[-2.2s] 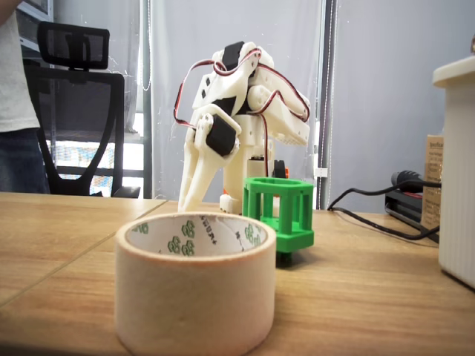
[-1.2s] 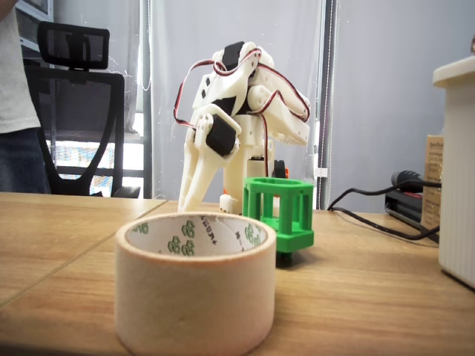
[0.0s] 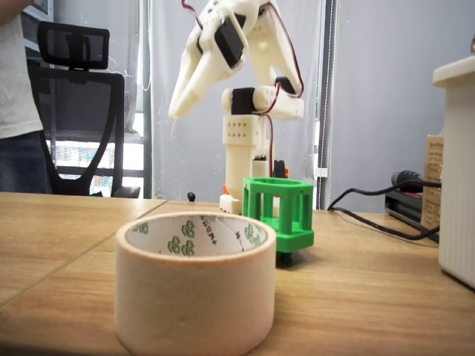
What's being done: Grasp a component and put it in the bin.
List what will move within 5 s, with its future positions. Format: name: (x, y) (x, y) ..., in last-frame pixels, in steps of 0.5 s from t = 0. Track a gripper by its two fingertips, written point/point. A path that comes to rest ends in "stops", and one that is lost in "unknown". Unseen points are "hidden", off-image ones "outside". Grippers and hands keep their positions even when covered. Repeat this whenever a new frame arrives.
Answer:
white robot gripper: (170, 116)/(174, 119) (189, 128)/(195, 129) (224, 130)/(242, 125) (240, 148)/(261, 148) (252, 162)/(277, 166) (252, 161)/(278, 163) (252, 167)/(281, 165) (248, 169)/(275, 166) (243, 161)/(269, 158) (245, 177)/(269, 175) (245, 195)/(269, 194)

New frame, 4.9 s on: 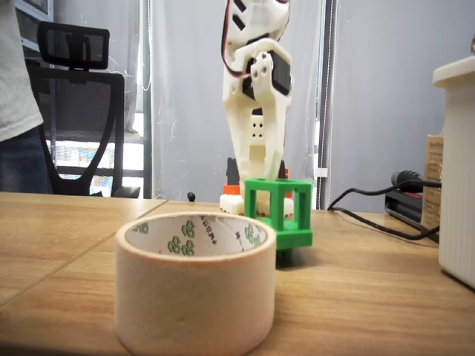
green hexagonal plastic frame: (278, 218) (273, 219) (271, 217) (261, 184) (246, 145) (227, 153) (184, 145) (168, 154) (166, 162) (167, 163) (172, 166)
white robot gripper: (246, 194)/(269, 192) (243, 197)/(269, 200) (243, 191)/(258, 193) (243, 145)/(253, 150) (240, 94)/(250, 104) (223, 102)/(231, 115) (184, 95)/(187, 108) (164, 112)/(166, 129) (158, 120)/(160, 139) (161, 114)/(161, 131) (167, 109)/(168, 125)

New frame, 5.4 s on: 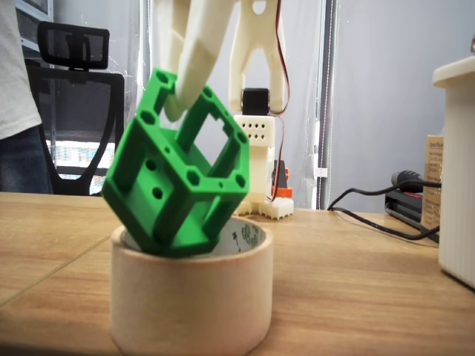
green hexagonal plastic frame: (177, 168) (187, 198) (198, 227) (200, 233) stops
white robot gripper: (172, 105)/(174, 120) (176, 112)/(191, 113) (180, 120)/(208, 105) (181, 42)/(208, 15) outside (122, 75)/(125, 79) (140, 140)/(144, 143) (168, 178)/(173, 181) (172, 184)/(178, 187) (171, 185)/(177, 188) (172, 190)/(178, 193)

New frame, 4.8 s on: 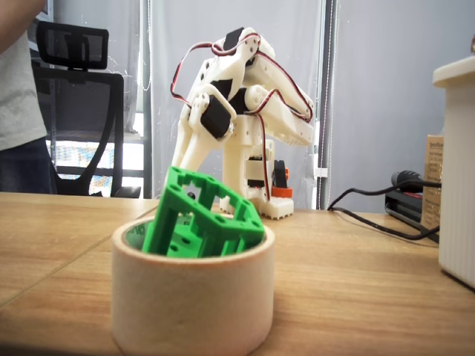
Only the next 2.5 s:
white robot gripper: (170, 185)/(176, 188) (178, 205)/(185, 208) (180, 210)/(187, 213) stops

